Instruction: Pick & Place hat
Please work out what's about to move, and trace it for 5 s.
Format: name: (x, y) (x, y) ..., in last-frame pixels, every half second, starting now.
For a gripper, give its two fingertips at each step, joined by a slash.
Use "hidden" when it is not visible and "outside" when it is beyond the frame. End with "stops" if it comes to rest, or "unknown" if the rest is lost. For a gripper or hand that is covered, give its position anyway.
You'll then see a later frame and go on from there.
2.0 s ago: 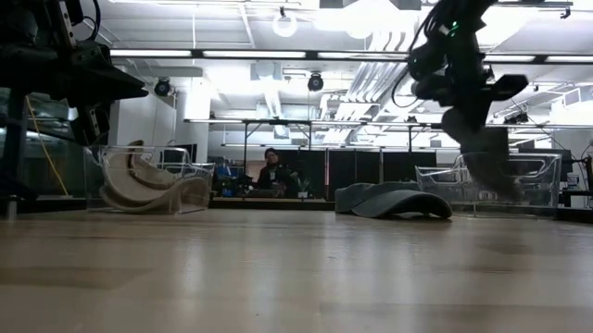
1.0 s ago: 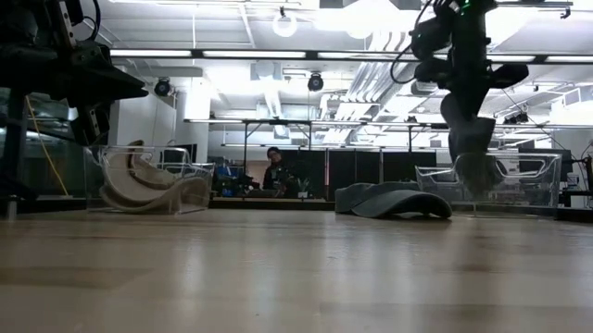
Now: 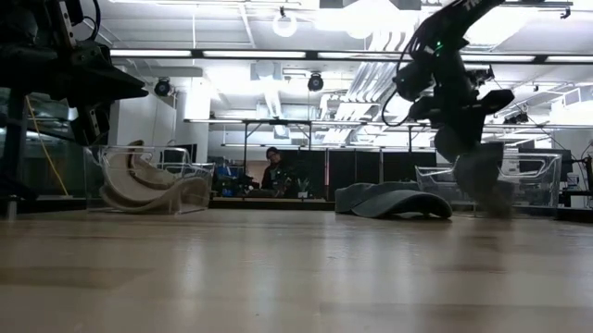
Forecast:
grey baseball cap: (476, 170) (467, 179) stops
robot's right gripper: (475, 149)/(479, 148) (458, 153)/(471, 151) (439, 140)/(454, 142) (427, 121)/(438, 124) (400, 98)/(405, 104) (421, 126)/(420, 127) (421, 165)/(418, 156) (425, 184)/(422, 172) (420, 208)/(413, 184) (416, 206)/(411, 179) (415, 200)/(414, 180)

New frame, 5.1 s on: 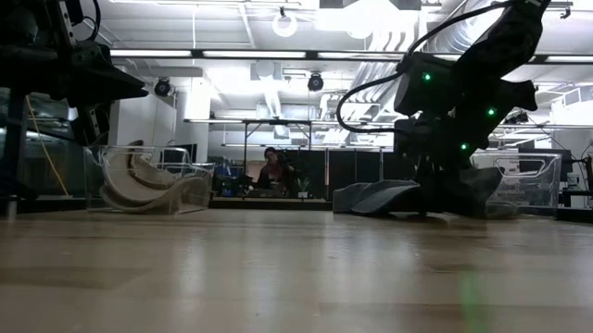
grey baseball cap: (389, 198) (379, 191) (372, 177) (363, 151) (353, 124) (343, 96) (340, 90) (343, 93) (327, 67) (321, 64) (316, 62)
robot's left gripper: (145, 91)/(145, 90) (145, 90)/(145, 90) (145, 90)/(145, 90) (145, 90)/(145, 90) (145, 91)/(145, 90) (145, 91)/(145, 90) (147, 91)/(147, 91) (150, 94)/(150, 93) (157, 84)/(156, 49) (181, 85)/(181, 47) (230, 72)/(237, 34)
robot's right gripper: (415, 197)/(414, 182) (399, 176)/(400, 175) (395, 147)/(395, 147) (396, 112)/(396, 111) (378, 60)/(378, 60) (378, 33)/(378, 33) (384, 28)/(384, 28) (386, 26)/(386, 26) outside outside outside

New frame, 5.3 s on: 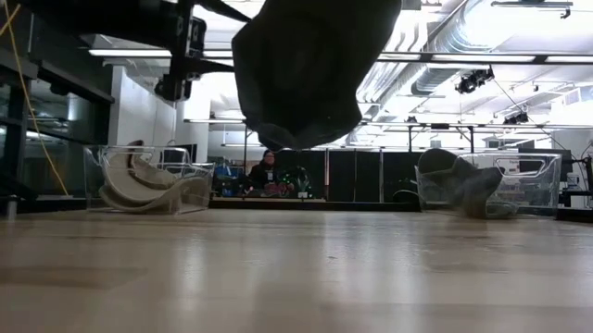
grey baseball cap: (312, 61) (313, 56) (313, 52) (313, 47) (306, 49) (299, 52) (286, 52) (266, 44) (312, 71) (354, 200) (354, 200)
robot's left gripper: (248, 65)/(254, 25) (254, 67)/(260, 28) (258, 48)/(259, 42) (259, 40)/(259, 40) (260, 41)/(260, 41) (260, 46)/(260, 46) outside outside outside outside (246, 66)/(246, 66)
robot's right gripper: outside outside outside outside outside outside outside outside outside outside/(359, 0) (320, 63)/(331, 69)

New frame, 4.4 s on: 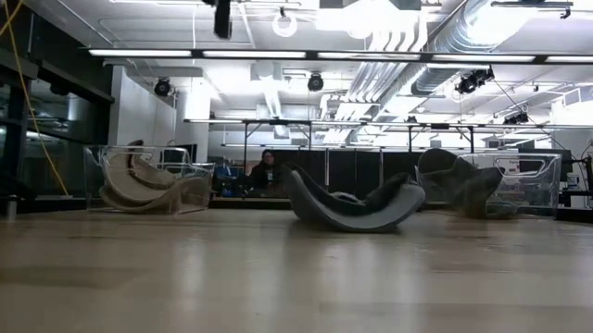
grey baseball cap: (354, 200) (354, 200) (354, 200) (354, 200) (354, 200) (355, 200) (363, 199) (364, 187) (379, 129) (404, 55) (417, 30)
robot's left gripper: outside (254, 61)/(254, 61) (215, 54)/(215, 54) (185, 53)/(185, 53) (174, 50)/(174, 50) (168, 47)/(168, 47) (167, 45)/(167, 45) (167, 45)/(167, 45) (183, 31)/(183, 31) (246, 15)/(246, 15) (291, 24)/outside
robot's right gripper: outside (332, 54)/(342, 60) (290, 80)/(309, 94) (279, 133)/(307, 146) (274, 159)/(303, 169) (275, 190)/(305, 198) (294, 195)/(305, 197) (302, 186)/(303, 187) (333, 102)/(334, 102) (376, 38)/(376, 38) (403, 7)/(403, 7)

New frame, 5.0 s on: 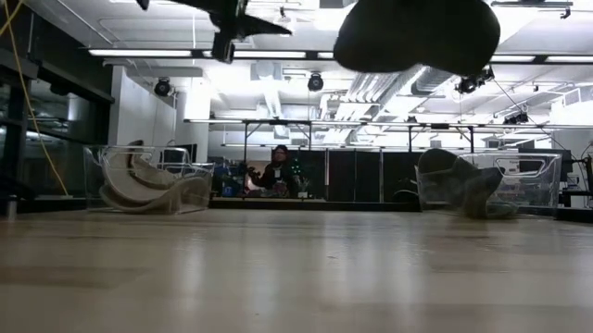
grey baseball cap: (417, 30) (410, 24) (408, 23) (410, 18) (409, 15) (409, 15) (401, 40) (362, 61) (371, 62) stops
robot's left gripper: (291, 24)/outside (318, 33)/outside (342, 42)/(345, 7) (360, 42)/(365, 7) (362, 36)/(363, 31) stops
robot's right gripper: (403, 7)/(403, 7) outside outside outside outside outside outside outside outside outside/(369, 2) (359, 17)/(361, 28)

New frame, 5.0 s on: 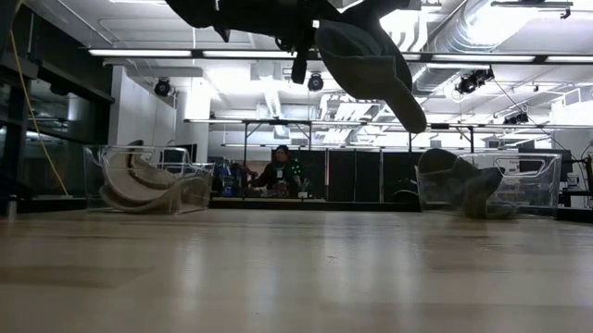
grey baseball cap: (370, 64) (371, 66) (371, 66) (384, 72) (409, 81) (425, 89) (439, 97) (452, 102) (461, 112) (459, 128) (475, 137)
robot's left gripper: (362, 33)/(362, 33) (362, 32)/(362, 32) (363, 31)/(363, 31) (364, 34)/(368, 5) (314, 36)/(322, 2) (292, 33)/outside (289, 38)/(300, 5) (289, 37)/(301, 5) (289, 37)/(301, 5) (286, 32)/outside (281, 32)/outside
robot's right gripper: (359, 17)/(361, 28) (366, 30)/(367, 36) (366, 33)/(366, 33) (375, 40)/(375, 40) (391, 49)/(390, 49) (413, 56)/(413, 55) (419, 61)/(419, 60) (435, 71)/(435, 71) (442, 86)/(441, 85) (431, 104)/(430, 104) (459, 128)/(458, 128)

